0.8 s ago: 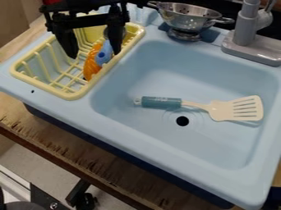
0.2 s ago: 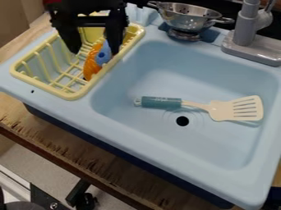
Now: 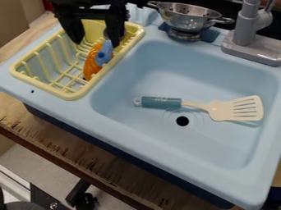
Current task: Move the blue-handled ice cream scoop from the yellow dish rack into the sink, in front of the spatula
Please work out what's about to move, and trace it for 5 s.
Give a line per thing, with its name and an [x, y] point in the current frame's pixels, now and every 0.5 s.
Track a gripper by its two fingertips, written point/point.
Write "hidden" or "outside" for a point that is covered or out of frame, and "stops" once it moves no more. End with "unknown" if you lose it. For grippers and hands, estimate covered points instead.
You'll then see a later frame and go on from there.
blue-handled ice cream scoop: [110, 44] [110, 44] [110, 44] [110, 44] [109, 44] [106, 44] [103, 41] [101, 34] [101, 32] [142, 69] [184, 106]
black robot gripper: [78, 43]/[116, 47] [90, 34]/[123, 39] [96, 29]/[127, 36] [95, 33]/[125, 39] [93, 37]/[122, 44] [93, 43]/[118, 49] [97, 42]/[115, 46] [97, 27]/[111, 31] [97, 24]/[112, 27] [134, 59]/[151, 61] [172, 94]/[191, 96]

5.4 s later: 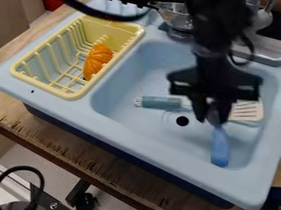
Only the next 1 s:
blue-handled ice cream scoop: [218, 136] [227, 145] [222, 145]
black robot gripper: [202, 122]/[223, 124] [211, 135]/[237, 139] [200, 138]/[247, 145]

